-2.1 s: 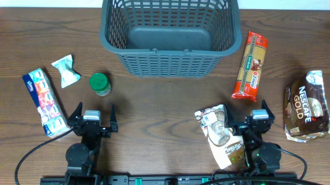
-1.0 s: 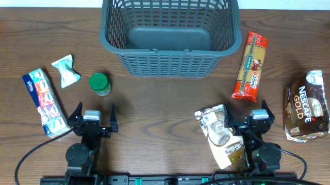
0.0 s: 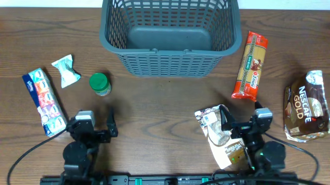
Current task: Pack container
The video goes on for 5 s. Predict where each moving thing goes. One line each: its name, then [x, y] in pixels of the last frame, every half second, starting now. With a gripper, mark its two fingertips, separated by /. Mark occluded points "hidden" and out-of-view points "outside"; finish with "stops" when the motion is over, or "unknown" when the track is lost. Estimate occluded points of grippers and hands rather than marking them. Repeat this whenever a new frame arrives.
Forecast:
white and brown snack pouch: [222, 136] [222, 136] [222, 136] [222, 136] [222, 136] [222, 136] [222, 136] [223, 136] [222, 132] [228, 118] [245, 91]
robot's left gripper: [84, 111]/[111, 110] [77, 116]/[107, 112] stops
robot's right gripper: [225, 106]/[251, 103] [231, 118]/[259, 119] [229, 113]/[258, 115] [221, 99]/[251, 99] [201, 119]/[227, 111] [208, 126]/[233, 122] [208, 129]/[232, 127] [211, 128]/[233, 127] [220, 125]/[220, 125] [221, 110]/[221, 110] [250, 84]/[250, 84]

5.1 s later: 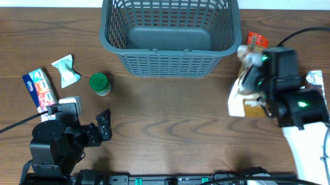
white and brown snack pouch: [248, 85] [253, 43] [223, 9] [188, 30] [179, 45] [172, 46] stops
orange spaghetti packet: [250, 66] [250, 66] [250, 66] [250, 66] [250, 66] [250, 66] [250, 66] [250, 66] [250, 66] [251, 67] [257, 57]
robot's right gripper: [257, 73]/[257, 73] [248, 29]/[248, 29] outside [181, 26]/[181, 26] [176, 41]/[182, 29] outside [258, 43]/[282, 58] [242, 56]/[264, 67] [242, 66]/[263, 76] [246, 69]/[257, 74] [253, 71]/[253, 71]

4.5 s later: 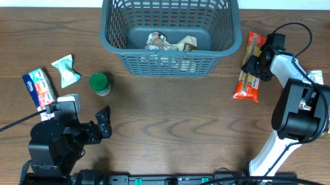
orange spaghetti packet: [251, 67] [258, 56] [256, 55] [252, 59] stops
robot's right gripper: [247, 69]/[257, 74] [253, 71]/[253, 71] outside outside [287, 5]/[287, 5] [297, 26]/[297, 26] [265, 48]/[265, 48] [260, 57]/[260, 57] [247, 51]/[270, 57] [245, 55]/[266, 61] [252, 62]/[254, 63]

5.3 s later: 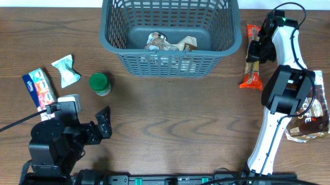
white and brown snack pouch: [172, 46] [172, 46] [172, 46] [172, 46] [172, 45] [171, 41] [171, 38] stops
orange spaghetti packet: [253, 57] [261, 36] [263, 18] [211, 22] [171, 34] [172, 47] [173, 57] stops
robot's right gripper: [253, 61]/[253, 62] [254, 46]/[254, 46] outside [184, 12]/[184, 12] [173, 47]/[175, 35] [180, 22]/[195, 2] [283, 44]/[318, 52] [297, 96]/outside [303, 91]/outside [297, 91]/[325, 98] [290, 97]/[313, 103]

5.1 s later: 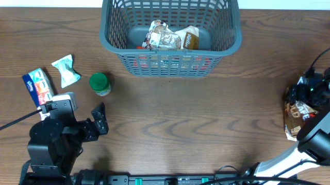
brown Nescafe Gold bag: [306, 108] [303, 109] [296, 108] [290, 69] [261, 23] [223, 16] [191, 25] [166, 32] stops
robot's left gripper: [71, 108]/[102, 104] [70, 108]/[102, 104] [70, 108]/[102, 104] [71, 109]/[102, 105] [71, 111]/[102, 106] [71, 111]/[102, 106] [71, 111]/[102, 106] [71, 111]/[102, 106] [71, 111]/[102, 106] [60, 90]/[94, 79] [77, 58]/[107, 52]
robot's right gripper: [288, 100]/[312, 105] [289, 105]/[306, 109] [292, 104]/[303, 107] [281, 59]/[291, 61] outside outside [164, 30]/[168, 22] [159, 41]/[167, 19] outside [272, 24]/[299, 39] [250, 62]/[273, 74]

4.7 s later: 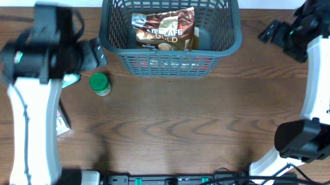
robot's left gripper: [69, 61]/[101, 52] [73, 63]/[105, 58] [65, 68]/[95, 62] [80, 75]/[106, 71] [84, 82]/[109, 79] [88, 87]/[112, 85] [94, 87]/[107, 85] [89, 89]/[104, 86] [69, 57]/[87, 52] outside [116, 32]/[132, 35]
robot's right gripper: [261, 42]/[285, 56] [250, 63]/[273, 75] [251, 62]/[274, 74] [251, 63]/[274, 74] [250, 64]/[274, 74] [250, 64]/[274, 75] [250, 65]/[274, 76] [250, 65]/[274, 76] [250, 65]/[274, 75] stops

